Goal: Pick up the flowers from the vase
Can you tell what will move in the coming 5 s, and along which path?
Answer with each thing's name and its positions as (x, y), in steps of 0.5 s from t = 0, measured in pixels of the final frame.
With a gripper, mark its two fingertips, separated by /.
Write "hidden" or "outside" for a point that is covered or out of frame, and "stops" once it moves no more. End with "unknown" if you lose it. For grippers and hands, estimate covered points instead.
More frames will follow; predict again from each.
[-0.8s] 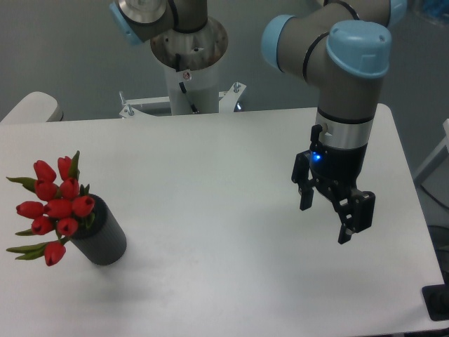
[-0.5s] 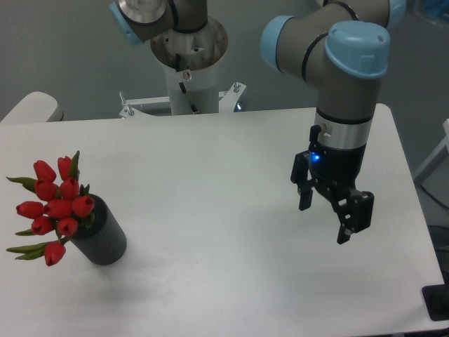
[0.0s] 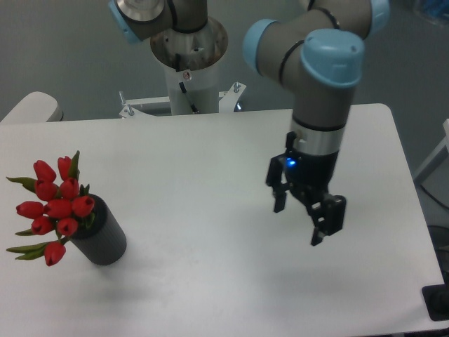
red tulip bouquet: (56, 209) (56, 209) (56, 209) (56, 209) (56, 209) (56, 209) (55, 209) (53, 211) (53, 211) (48, 210) (41, 202)
gripper: (317, 240)/(282, 210) (244, 250)/(209, 222) (188, 231)/(152, 202) (149, 217)/(115, 185) (116, 219)/(88, 185) (96, 226)/(72, 191) (85, 229)/(63, 194) (75, 224)/(66, 211) (73, 224)/(66, 213) (66, 225)/(59, 214) (52, 221)/(44, 211)

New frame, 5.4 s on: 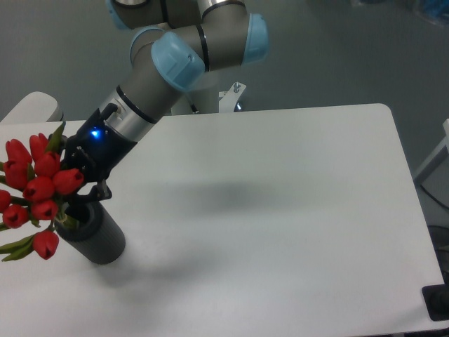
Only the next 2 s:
red tulip bouquet: (37, 190) (36, 158) (63, 153) (114, 171) (236, 235)
gripper: (49, 211)/(41, 201) (40, 189)/(32, 179) (44, 169)/(35, 160) (117, 208)/(106, 199) (230, 264)/(219, 257)

